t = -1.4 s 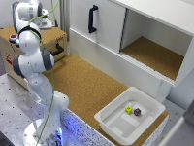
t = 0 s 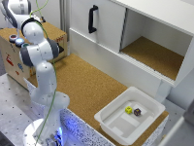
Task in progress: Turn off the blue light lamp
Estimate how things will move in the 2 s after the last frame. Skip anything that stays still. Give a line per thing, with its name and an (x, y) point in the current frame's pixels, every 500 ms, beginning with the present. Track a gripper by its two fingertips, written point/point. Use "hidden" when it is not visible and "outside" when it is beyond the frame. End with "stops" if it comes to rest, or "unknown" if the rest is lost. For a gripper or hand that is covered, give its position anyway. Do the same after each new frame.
gripper: (25, 30)/(19, 31) (22, 33)/(22, 33) (22, 35)/(22, 35) (27, 27)/(27, 27) (39, 29)/(31, 29)

